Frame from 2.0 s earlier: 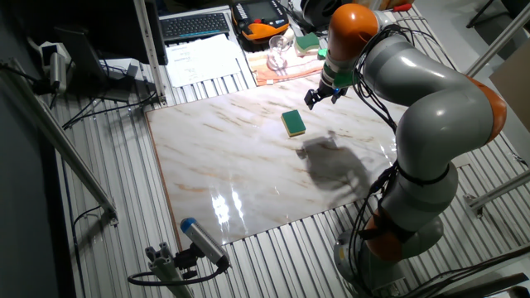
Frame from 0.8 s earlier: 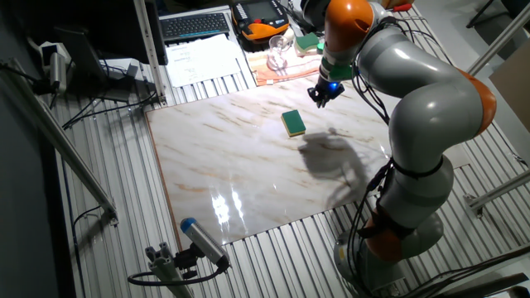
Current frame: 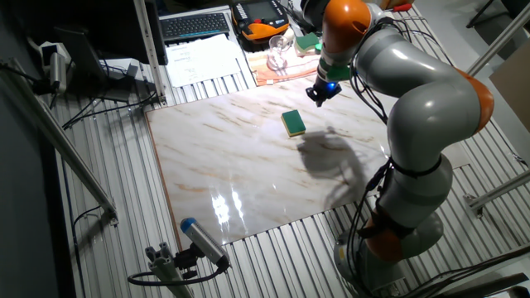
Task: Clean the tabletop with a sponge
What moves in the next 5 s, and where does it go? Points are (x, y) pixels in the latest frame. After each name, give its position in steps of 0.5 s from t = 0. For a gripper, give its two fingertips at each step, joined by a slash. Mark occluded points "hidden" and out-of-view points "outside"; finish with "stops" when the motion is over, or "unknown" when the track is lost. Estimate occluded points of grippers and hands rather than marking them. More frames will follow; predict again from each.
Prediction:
gripper: (317, 104)/(317, 104) (314, 104)/(314, 104) (310, 105)/(310, 105) (305, 107)/(305, 107) (300, 110)/(300, 110) (299, 111)/(299, 111) stops

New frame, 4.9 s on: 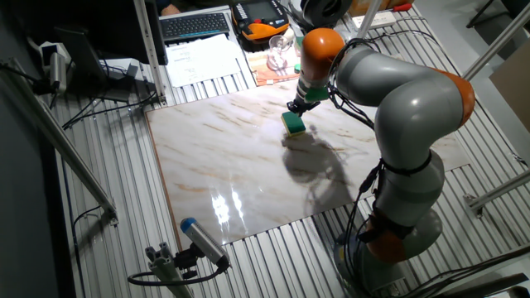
gripper: (298, 114)/(298, 114) (297, 113)/(297, 113) (294, 114)/(294, 114) (293, 115)/(293, 115) (292, 115)/(292, 115) (291, 117)/(292, 117) (288, 119)/(294, 118) stops

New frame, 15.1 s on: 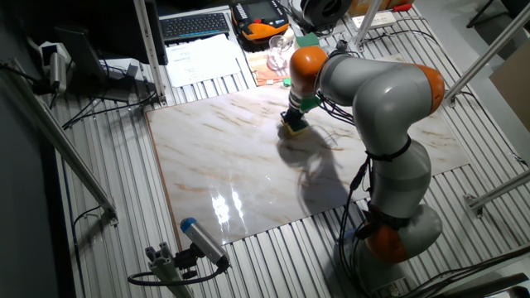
green and yellow sponge: (295, 123) (297, 124) (300, 125) (306, 122) (307, 122) (311, 120) (313, 120) (317, 121) (321, 122) stops
gripper: (288, 121)/(297, 117) (289, 124)/(297, 119) (292, 123)/(301, 119) (298, 121)/(306, 117) (299, 120)/(308, 116) (302, 119)/(310, 115) (305, 119)/(313, 115) (310, 120)/(319, 117) (314, 121)/(323, 118) (318, 123)/(327, 120) (319, 123)/(328, 120)

